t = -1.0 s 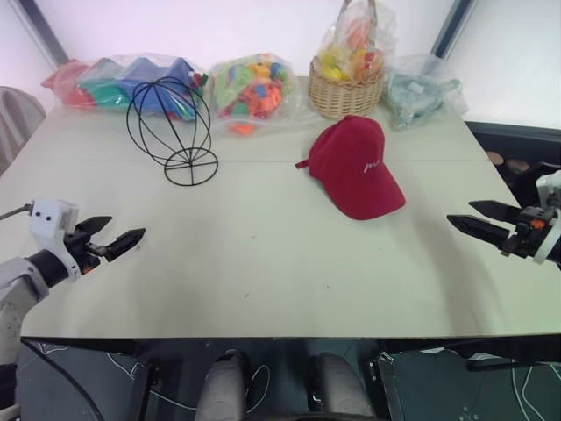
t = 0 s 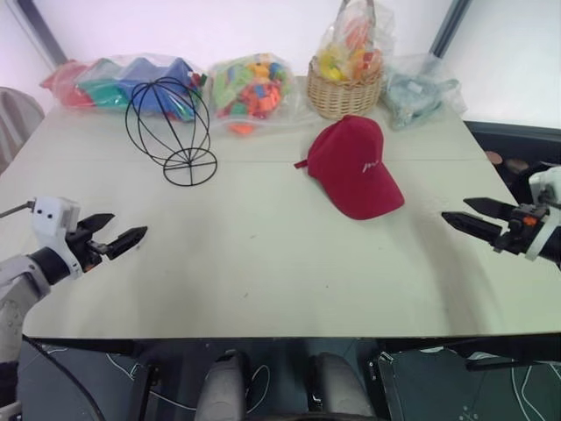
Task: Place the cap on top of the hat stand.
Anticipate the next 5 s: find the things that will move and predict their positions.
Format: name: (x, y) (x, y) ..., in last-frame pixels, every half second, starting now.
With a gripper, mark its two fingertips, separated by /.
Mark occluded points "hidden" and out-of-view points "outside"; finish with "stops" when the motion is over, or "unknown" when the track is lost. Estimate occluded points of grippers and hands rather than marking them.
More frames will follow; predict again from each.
red baseball cap: (353, 167) (354, 167) (355, 167) (356, 167) (359, 168) (351, 166) (338, 164) (324, 163) (322, 158) (300, 108) (252, 0)
left gripper: (115, 215)/(147, 227) (152, 194)/(176, 219) (195, 173)/(210, 213) (215, 157)/(231, 202) (218, 171)/(235, 211) (224, 184)/(238, 222) (224, 191)/(238, 228) (220, 190)/(235, 227) (214, 191)/(230, 226) (171, 167)/(191, 200) (78, 116)/(109, 146)
right gripper: (441, 214)/(463, 201) (444, 202)/(470, 188) (449, 195)/(481, 179) (455, 201)/(441, 229) (431, 197)/(411, 236) (403, 196)/(391, 231) (377, 190)/(371, 219) (348, 185)/(348, 210) (335, 190)/(337, 194) (311, 136)/(313, 141) (259, 18)/(260, 25)

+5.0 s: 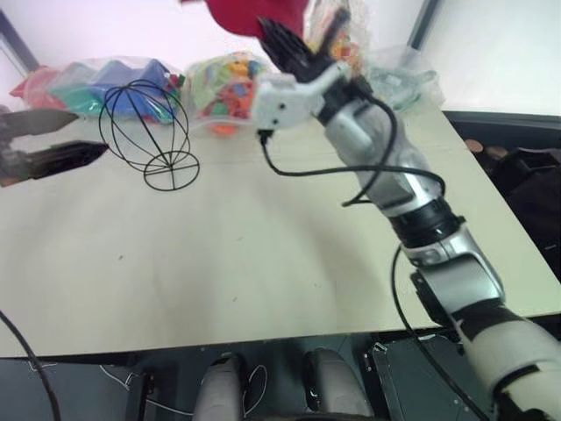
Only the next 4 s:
red baseball cap: (252, 0) (174, 7) (123, 51) (128, 98) (139, 115) (151, 121) (152, 122) (148, 124) (155, 123)
left gripper: (78, 116)/(109, 146) (0, 132)/(34, 153) (0, 134)/(32, 155) (4, 135)/(38, 153) (12, 137)/(44, 155) (14, 139)/(48, 156) (14, 143)/(48, 159) (15, 145)/(50, 160) (28, 159)/(58, 175)
right gripper: (259, 18)/(260, 25) (174, 39)/(176, 45) (124, 87)/(126, 92) (124, 139)/(127, 144) (135, 160)/(138, 165) (144, 164)/(147, 170) (146, 166)/(149, 171) (144, 153)/(153, 177) (168, 179)/(176, 213)

